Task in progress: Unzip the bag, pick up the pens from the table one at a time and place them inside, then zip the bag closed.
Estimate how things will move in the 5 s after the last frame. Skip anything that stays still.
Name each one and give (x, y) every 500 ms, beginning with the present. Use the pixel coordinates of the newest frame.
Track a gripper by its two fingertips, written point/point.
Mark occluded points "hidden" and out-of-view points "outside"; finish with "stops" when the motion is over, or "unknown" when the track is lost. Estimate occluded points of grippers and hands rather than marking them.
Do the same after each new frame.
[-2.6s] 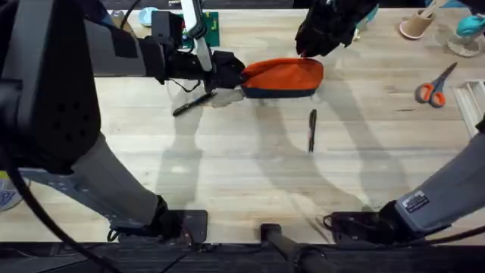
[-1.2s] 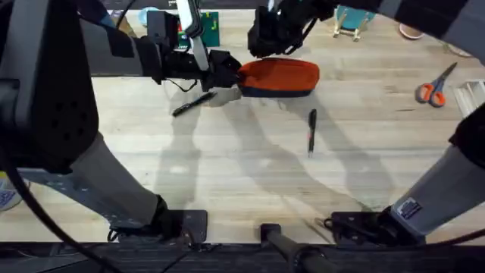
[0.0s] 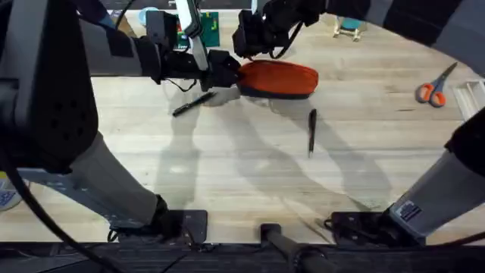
robot's left gripper: (244, 71)/(244, 71) (244, 71)/(244, 71) (245, 71)/(245, 71) (245, 71)/(245, 71) (245, 71)/(245, 71) (245, 71)/(245, 71) (244, 70)/(245, 72) (232, 55)/(241, 82) (227, 36)/(239, 70) (209, 53)/(228, 85) (205, 50)/(226, 83)
robot's right gripper: (241, 52)/(242, 52) (236, 51)/(236, 51) (231, 49)/(231, 49) (229, 49)/(229, 49) (226, 33)/(239, 35) (218, 32)/(252, 38) (251, 35)/(283, 44) (267, 20)/(301, 31) (277, 24)/(313, 31) (280, 32)/(316, 29) (308, 18)/(315, 14)

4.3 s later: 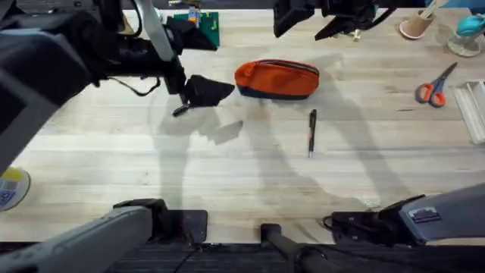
robot's left gripper: (217, 49)/(233, 82) (205, 50)/(226, 83) stops
robot's right gripper: (279, 31)/(316, 34) (286, 25)/(322, 12) (314, 20)/(314, 20) (307, 30)/(307, 30) (298, 48)/(298, 48) (293, 62)/(293, 62) (289, 64)/(289, 64) (284, 69)/(284, 69) (280, 78)/(281, 76) (277, 91)/(283, 66) (277, 90)/(285, 65)

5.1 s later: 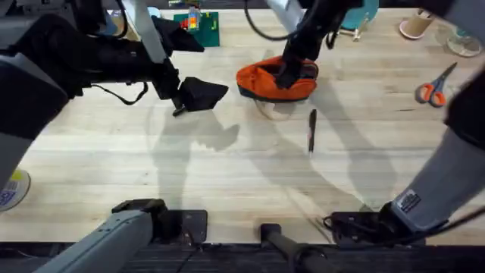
robot's right gripper: (277, 83)/(287, 58) (285, 49)/(310, 21) (320, 9)/outside (333, 43)/(380, 30) (337, 74)/(382, 81) (320, 92)/(359, 103) (306, 110)/(340, 122) (301, 123)/(333, 135) (307, 126)/(331, 135) (317, 128)/(317, 128) (318, 130)/(319, 131)

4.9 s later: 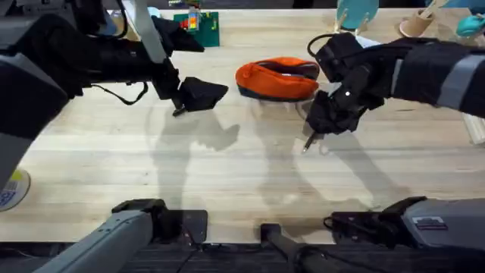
black pen with red accent: (316, 131) (321, 134) (318, 84) (309, 71) (300, 58) (297, 62) (294, 69) (292, 77) stops
robot's right gripper: (317, 128)/(318, 129) (325, 130)/(325, 130) (320, 78)/(320, 78) (311, 35)/(311, 35) (295, 47)/(295, 47) (289, 67)/(289, 66) (284, 77)/(284, 77) (285, 93)/(281, 59) (285, 93)/(281, 58) (285, 79)/(289, 40) (284, 72)/(306, 39)

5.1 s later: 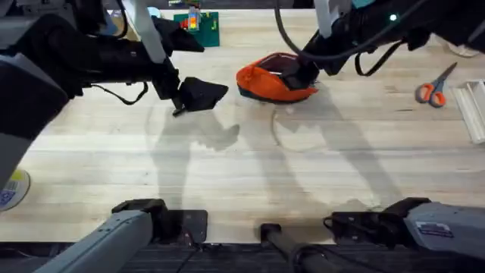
robot's left gripper: (204, 50)/(226, 83) (205, 54)/(226, 86) (204, 50)/(225, 83) (175, 51)/(201, 81) (151, 60)/(177, 86) (165, 74)/(186, 98) (180, 88)/(196, 112) (183, 94)/(198, 116) (186, 96)/(197, 113) (194, 104)/(194, 104) (194, 103)/(194, 103)
robot's right gripper: (284, 73)/(309, 43) (283, 74)/(311, 49) (283, 74)/(311, 49) (283, 74)/(311, 49) (283, 74)/(311, 49) (283, 74)/(311, 49) (283, 74)/(311, 49) (283, 74)/(311, 49) (283, 74)/(311, 49) (283, 74)/(311, 49) (289, 71)/(319, 45)

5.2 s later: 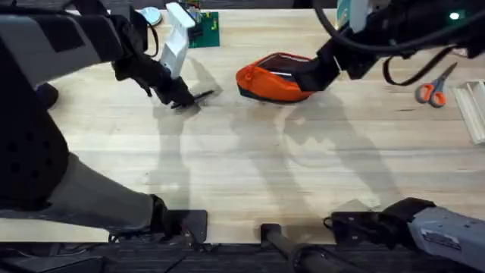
black pen with blue accent: (192, 99) (205, 63) (249, 34) (287, 31) (300, 44) (298, 62) (292, 77) stops
robot's left gripper: (193, 98)/(193, 98) (203, 62)/(203, 62) (244, 33)/(244, 33) (284, 30)/(284, 30) (294, 46)/(294, 46) (293, 58)/(293, 58) (287, 61)/(289, 83) (286, 57)/(290, 87) (289, 55)/(294, 85) (264, 28)/(273, 59) (220, 27)/(230, 58)
robot's right gripper: (296, 71)/(327, 43) (327, 79)/(364, 55) (347, 84)/(389, 59) (351, 84)/(395, 57) stops

